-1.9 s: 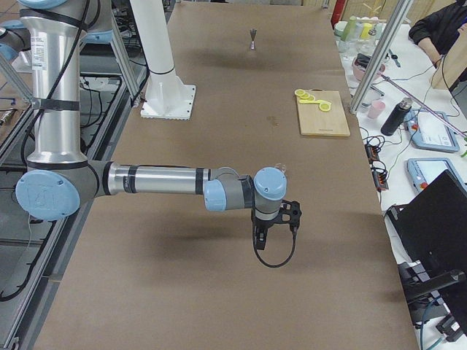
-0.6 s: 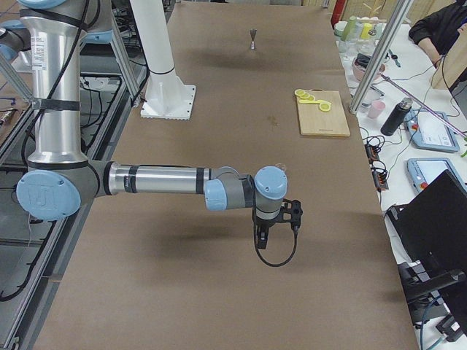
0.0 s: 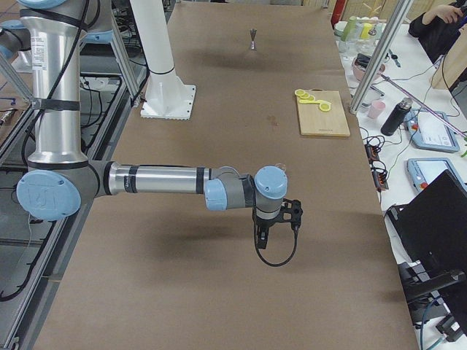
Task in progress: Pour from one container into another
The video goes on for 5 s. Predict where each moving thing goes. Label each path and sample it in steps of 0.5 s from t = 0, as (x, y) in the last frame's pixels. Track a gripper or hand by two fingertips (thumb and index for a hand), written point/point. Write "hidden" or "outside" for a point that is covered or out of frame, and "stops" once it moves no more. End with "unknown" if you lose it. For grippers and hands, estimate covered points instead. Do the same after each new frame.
bystander's hand: (458, 12)/(462, 15) (460, 10)/(464, 12) (461, 8)/(466, 9) outside outside outside (451, 4)/(456, 7) (461, 10)/(465, 10) (463, 10)/(466, 9) (462, 9)/(466, 7) (461, 8)/(465, 5)
robot's left gripper: outside outside outside outside outside outside outside outside outside outside (255, 2)/(251, 5)
robot's right gripper: (263, 219)/(261, 244) (263, 219)/(262, 244) (264, 219)/(262, 243) (264, 219)/(262, 243) (264, 219)/(263, 243) (264, 219)/(263, 243) (265, 218)/(263, 243) (270, 212)/(270, 236) (289, 189)/(293, 212) (296, 165)/(304, 186) (288, 146)/(299, 165)

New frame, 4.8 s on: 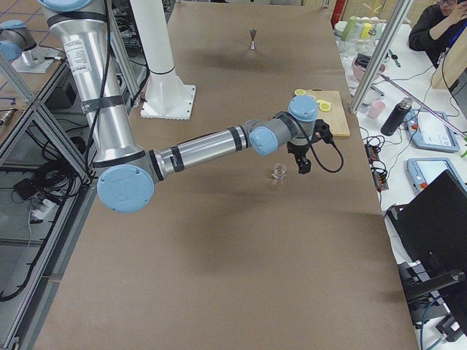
robot's left gripper: outside/(252, 2) (253, 1)/(248, 5) outside outside outside outside/(251, 4) outside/(252, 6) (257, 3)/(251, 10) (257, 13)/(252, 18) (254, 24)/(249, 29) (252, 27)/(247, 32)
robot's right gripper: (291, 152)/(301, 171) (286, 142)/(297, 161) (278, 146)/(294, 163) (270, 158)/(287, 172) (266, 171)/(284, 182) (262, 169)/(282, 176) (258, 172)/(278, 176) (260, 182)/(281, 185) (270, 182)/(290, 185) (273, 177)/(294, 178) (273, 174)/(293, 175)

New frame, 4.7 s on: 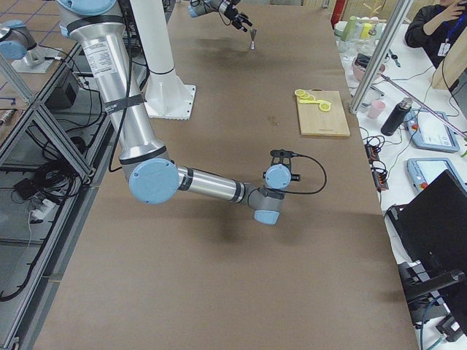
robot's left gripper: (252, 26)/(248, 31) (251, 27)/(247, 33) (250, 32)/(246, 37) (252, 33)/(250, 40) (252, 37)/(251, 42) (253, 38)/(252, 43) (255, 36)/(254, 41) (256, 36)/(256, 41) stops

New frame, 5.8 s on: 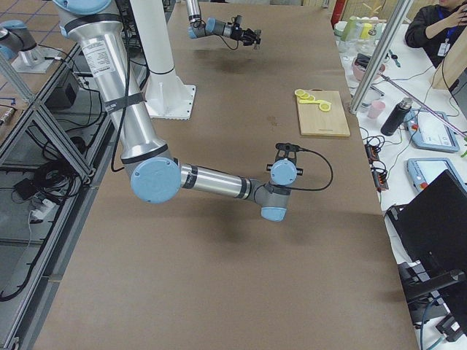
steel jigger: (258, 39) (272, 41) (286, 43) (300, 48) (302, 53) (305, 57) (303, 63) (299, 69) (295, 76) (287, 81) (277, 86)
bystander's hand: (462, 9)/(466, 7) outside outside outside outside outside outside outside (455, 13)/(458, 18) outside outside
robot's left gripper: (261, 40)/(261, 42) (271, 42)/(271, 44) (289, 40)/(289, 43) (306, 47)/(305, 50) (311, 50)/(311, 54) (310, 58)/(309, 61) (303, 67)/(301, 70) (293, 76)/(291, 79) (287, 80)/(285, 83) (279, 88)/(277, 90) (272, 92)/(270, 94)
robot's right gripper: (280, 168)/(291, 169) (287, 153)/(298, 154) (301, 122)/(313, 123) (304, 98)/(316, 99) (290, 80)/(301, 80) (278, 80)/(289, 80) (278, 80)/(289, 81) (278, 82)/(289, 82) (278, 82)/(289, 82) (276, 80)/(288, 80) (273, 78)/(284, 78)

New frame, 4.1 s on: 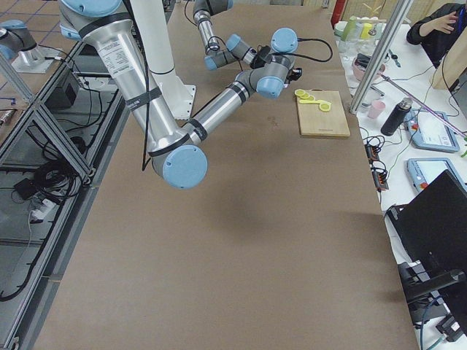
steel jigger: (294, 77) (284, 82) (274, 87) (266, 91) (263, 89) stops
robot's left gripper: (285, 81)/(283, 84) (277, 89)/(275, 91) (271, 93)/(268, 96) (269, 94)/(267, 97) (268, 91)/(265, 94) (265, 87)/(262, 89) (264, 91)/(261, 94) stops
robot's right gripper: (277, 82)/(289, 82) (276, 79)/(287, 79) (272, 78)/(283, 79) (266, 83)/(277, 83) (265, 89)/(276, 88) stops

